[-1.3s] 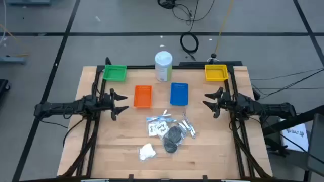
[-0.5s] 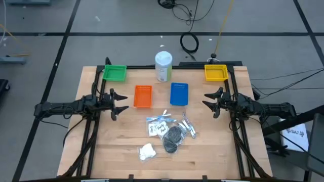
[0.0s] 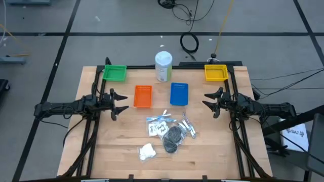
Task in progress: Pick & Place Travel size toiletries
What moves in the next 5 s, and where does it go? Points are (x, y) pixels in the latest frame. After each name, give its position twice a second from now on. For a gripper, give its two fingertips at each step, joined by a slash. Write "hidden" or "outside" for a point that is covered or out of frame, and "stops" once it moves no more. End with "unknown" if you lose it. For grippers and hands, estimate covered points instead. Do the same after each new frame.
robot's right gripper: (203, 101)/(204, 96) (203, 101)/(204, 96) (203, 101)/(204, 96) (203, 101)/(204, 96) (203, 101)/(204, 96) (203, 101)/(204, 96) (203, 101)/(204, 96) (205, 100)/(205, 96) (203, 101)/(203, 97) (200, 107)/(198, 100) (182, 117)/(186, 110)

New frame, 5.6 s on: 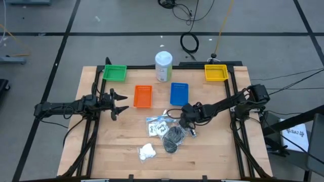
silver tweezers: hidden hidden hidden (191, 100) hidden hidden hidden hidden hidden hidden (213, 70)
robot's right gripper: (181, 116)/(187, 111) (183, 116)/(185, 114) (184, 114)/(185, 113) (189, 104)/(190, 103) (201, 78)/(202, 77) (207, 66)/(208, 66) (210, 68)/(211, 68) (209, 66)/(212, 66) (199, 70)/(202, 69) (187, 110)/(187, 107) (190, 142)/(189, 133)

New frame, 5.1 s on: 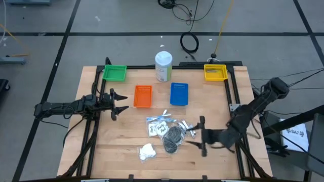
robot's right gripper: (187, 139)/(187, 129) (188, 126)/(192, 119) (191, 126)/(195, 121) (196, 126)/(202, 122) (198, 132)/(204, 128) (193, 132)/(196, 127) (199, 136)/(199, 130) (206, 133)/(206, 129) (196, 128)/(196, 127) (186, 110)/(186, 109) (207, 69)/(208, 69)

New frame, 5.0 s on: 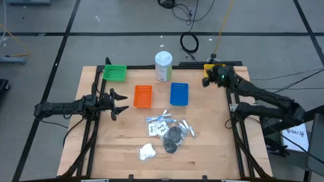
slim silver nail tool: (192, 131) (192, 131) (192, 131) (192, 131) (192, 131) hidden hidden hidden hidden hidden (195, 111)
robot's right gripper: (207, 69)/(208, 69) (211, 67)/(212, 67) (210, 66)/(211, 65) (192, 70)/(193, 69) (193, 111)/(188, 106) (183, 126)/(184, 117) (189, 135)/(192, 128) (190, 135)/(194, 129) (192, 133)/(193, 130) (194, 131)/(194, 130) (194, 122)/(195, 120)

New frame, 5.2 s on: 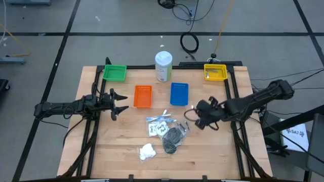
slim silver nail tool: (195, 111) hidden hidden hidden hidden (210, 74) stops
robot's right gripper: (195, 111)/(196, 110) (207, 81)/(208, 80) (212, 67)/(213, 67) (212, 66)/(214, 65) (208, 68)/(212, 66) (183, 94)/(182, 91) (180, 121)/(181, 116) (182, 125)/(184, 121) (187, 125)/(189, 121) (190, 129)/(192, 124) (192, 127)/(195, 123)

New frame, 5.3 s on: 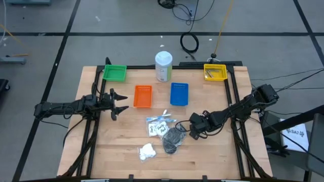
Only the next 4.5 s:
robot's right gripper: (192, 128)/(195, 124) (194, 126)/(195, 125) (192, 120)/(193, 119) (198, 92)/(199, 91) (213, 70)/(214, 69) (213, 65)/(215, 64) (213, 66)/(216, 65) (189, 76)/(189, 75) (184, 132)/(182, 128) (178, 130)/(179, 122)

